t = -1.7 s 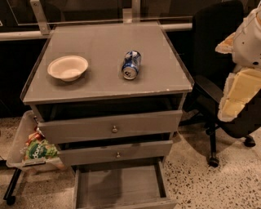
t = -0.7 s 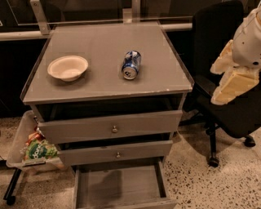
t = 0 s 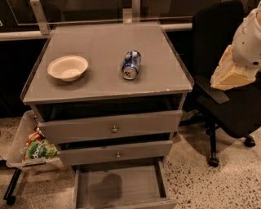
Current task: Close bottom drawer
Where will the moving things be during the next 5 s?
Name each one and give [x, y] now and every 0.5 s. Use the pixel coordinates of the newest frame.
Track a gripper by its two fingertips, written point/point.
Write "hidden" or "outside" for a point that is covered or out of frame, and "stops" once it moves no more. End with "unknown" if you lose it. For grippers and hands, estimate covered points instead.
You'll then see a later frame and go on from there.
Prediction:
robot gripper: [211, 83]/[213, 87] [211, 83]/[213, 87] [206, 103]/[208, 107] [198, 133]/[201, 137] [190, 162]/[193, 166] [188, 167]/[191, 171] [181, 184]/[184, 188] [176, 196]/[179, 199] [173, 202]/[175, 204] [167, 207]/[170, 207] [164, 207]/[167, 207]

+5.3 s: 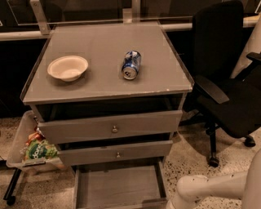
gray wooden drawer: [121, 189] [121, 189] [121, 189] [121, 188] [121, 187] [121, 186] [120, 185] [120, 184] [120, 182] [120, 181] [120, 179]
robot gripper: [163, 207]/[166, 207] [159, 207]/[162, 207] [157, 207]/[160, 207] [156, 207]/[159, 207] [155, 207]/[158, 207] [155, 207]/[158, 207] [155, 206]/[157, 207] [155, 203]/[158, 207] [156, 201]/[158, 204] [156, 197]/[159, 200] [156, 194]/[159, 197]

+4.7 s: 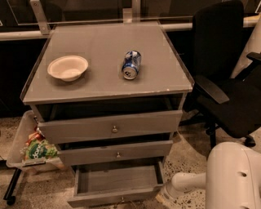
gray wooden drawer: [120, 180] [120, 179] [119, 177] [119, 176] [119, 174] [119, 172] [119, 170] stops
robot gripper: [156, 197]/[159, 200] [156, 193]/[159, 196] [157, 190]/[159, 193] [158, 188]/[160, 191] [159, 185]/[161, 188] [159, 181]/[161, 185] [159, 177]/[162, 181] [160, 171]/[162, 175] [160, 161]/[162, 165] [164, 168]/[166, 172] [166, 176]/[168, 179]

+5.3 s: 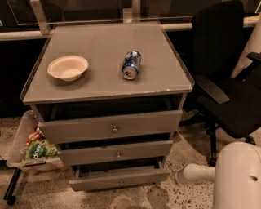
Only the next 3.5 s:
gray wooden drawer: [119, 169] [119, 169] [119, 169] [118, 166] [118, 163] [118, 161] stops
robot gripper: [167, 179]/[169, 182] [164, 182]/[166, 185] [162, 179]/[164, 182] [161, 175]/[163, 179] [161, 171]/[162, 175] [159, 168]/[160, 172] [157, 167]/[159, 171] [162, 172]/[164, 176]

